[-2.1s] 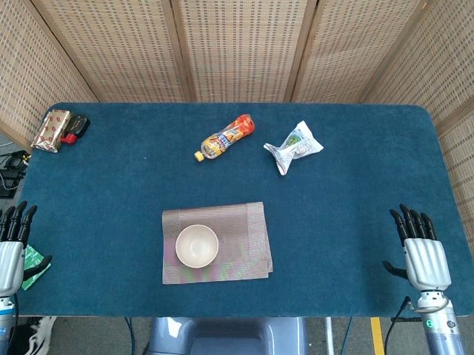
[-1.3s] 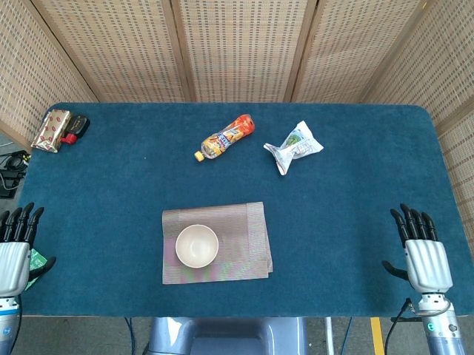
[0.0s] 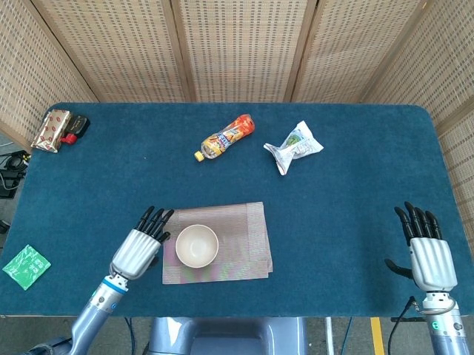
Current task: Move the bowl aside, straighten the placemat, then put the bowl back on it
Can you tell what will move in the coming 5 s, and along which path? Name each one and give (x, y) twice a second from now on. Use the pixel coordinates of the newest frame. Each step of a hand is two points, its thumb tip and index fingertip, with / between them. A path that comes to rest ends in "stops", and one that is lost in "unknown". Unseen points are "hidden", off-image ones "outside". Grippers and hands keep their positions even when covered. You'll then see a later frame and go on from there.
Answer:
cream bowl: (197, 246) (197, 246) (196, 245) (168, 241) (116, 225) (76, 231) (81, 238) (87, 234) stops
left robot hand: (157, 259)/(169, 234) (184, 261)/(196, 242) (185, 256)/(192, 243) (157, 246)/(165, 232) (103, 230)/(109, 217) (64, 237)/(68, 223) (70, 243)/(75, 231) (66, 243)/(72, 203) (87, 251)/(95, 208) (125, 268)/(141, 227) (151, 280)/(171, 241)

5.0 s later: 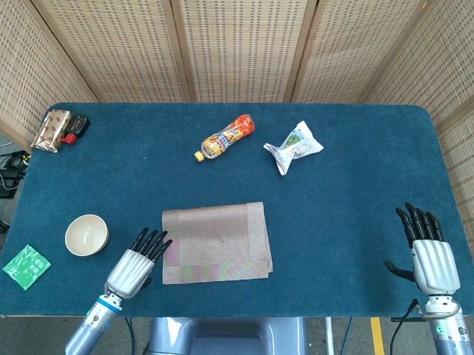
taupe woven placemat: (216, 243) (216, 243) (216, 243) (216, 243) (217, 241) (219, 240) (219, 240) (218, 240) (217, 235) (216, 217) (216, 208)
left robot hand: (151, 280)/(171, 241) (166, 278)/(184, 248) (169, 279)/(187, 250) (172, 278)/(189, 250) (176, 275)/(186, 258) (178, 273)/(185, 261) (177, 271)/(183, 259) (172, 252)/(180, 240) (164, 200)/(171, 187) (155, 166)/(161, 146) (148, 172)/(157, 126)
right robot hand: (385, 262)/(396, 209) (386, 262)/(398, 208) (387, 261)/(398, 208) (387, 261)/(398, 208) (386, 261)/(398, 208) (386, 262)/(398, 208) (385, 262)/(397, 208) (387, 261)/(399, 207) (391, 258)/(405, 205) stops

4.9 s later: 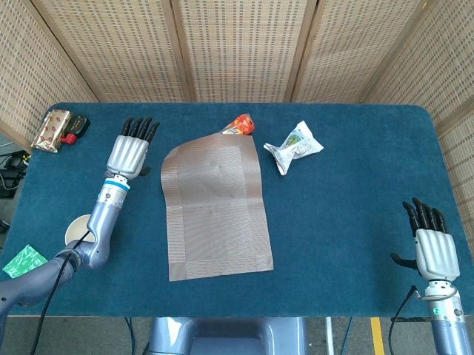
left robot hand: (149, 169)/(159, 123) (143, 188)/(152, 140) (100, 236)/(104, 187) (80, 253)/(81, 203) (76, 255)/(75, 205) (76, 254)/(76, 204) (77, 254)/(76, 203) (78, 254)/(77, 204) stops
right robot hand: (391, 254)/(403, 202) (387, 257)/(396, 206) (372, 264)/(374, 213) (334, 272)/(328, 224) (284, 283)/(271, 237) (276, 277)/(264, 231) (272, 274)/(261, 229) (268, 272)/(257, 229) (264, 271)/(253, 229) (258, 269)/(247, 228) (261, 264)/(250, 226)

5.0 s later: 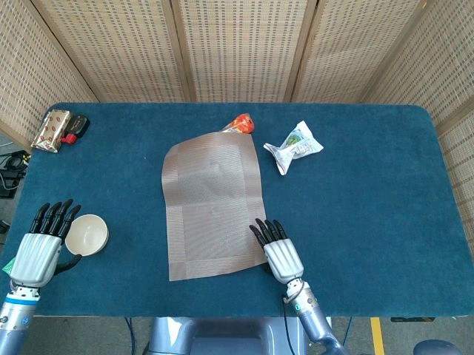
taupe woven placemat: (216, 206) (215, 206) (216, 206) (224, 210) (252, 222) (287, 229) (304, 227) stops
left robot hand: (81, 255)/(80, 206) (81, 256)/(81, 206) (81, 256)/(81, 206) (81, 256)/(82, 206) (82, 256)/(83, 207) (83, 256)/(85, 207) (84, 255)/(86, 205) (96, 245)/(100, 196) (136, 222)/(151, 175) (187, 215)/(209, 175) (212, 215)/(233, 185)
right robot hand: (261, 264)/(250, 226) (262, 260)/(258, 248) (264, 262)/(264, 254) (279, 262)/(278, 253) (321, 255)/(322, 246) (364, 236)/(365, 221) (382, 219)/(384, 189) (384, 238)/(397, 191) (388, 244)/(403, 195) (393, 240)/(410, 190) (399, 236)/(421, 185)

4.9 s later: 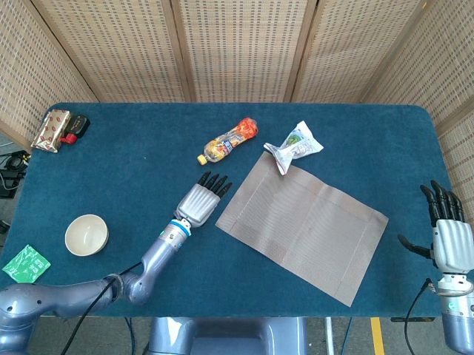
taupe woven placemat: (304, 228) (304, 228) (304, 228) (305, 228) (305, 228) (299, 228) (281, 232) (271, 243) (265, 253) (261, 258) (261, 258)
left robot hand: (210, 214)/(231, 183) (220, 220)/(240, 192) (226, 221)/(244, 195) (237, 218)/(253, 198) (239, 217)/(250, 203) (235, 218)/(243, 207) (217, 232)/(225, 223) (213, 264)/(221, 257) (209, 285)/(218, 279) (205, 293)/(217, 287) (190, 294)/(217, 276)
right robot hand: (398, 236)/(421, 186) (400, 235)/(424, 185) (401, 234)/(426, 184) (400, 235)/(425, 184) (399, 236)/(424, 185) (398, 237)/(422, 186) (393, 240)/(414, 189) (394, 240)/(417, 190) (393, 241)/(415, 190) (391, 243)/(412, 192) (389, 245)/(410, 193)

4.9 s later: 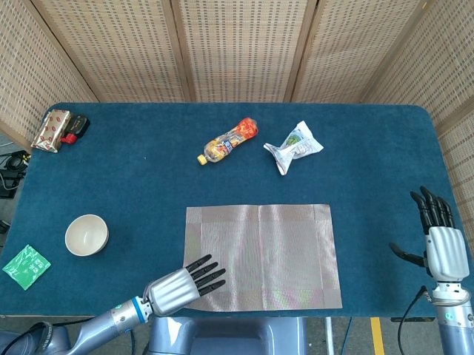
cream bowl: (87, 235) (87, 235) (87, 235) (87, 235) (87, 234) (89, 232) (113, 224) (177, 223) (244, 233) (260, 240) (258, 239)
left robot hand: (200, 296)/(225, 282) (150, 287)/(184, 253) (110, 268)/(131, 237) (76, 269)/(88, 242) (81, 261)/(88, 244) (85, 255)/(88, 246) (106, 247)/(109, 239) (167, 242)/(174, 233) (234, 246)/(243, 238) (247, 252)/(264, 237) (213, 243)/(236, 212)
right robot hand: (390, 244)/(411, 192) (386, 247)/(404, 195) (381, 250)/(396, 198) (378, 251)/(391, 200) (377, 252)/(390, 201) (377, 252)/(390, 201) (377, 252)/(390, 201) (381, 250)/(395, 199) (385, 247)/(401, 196) (385, 247)/(402, 196) (383, 250)/(398, 199)

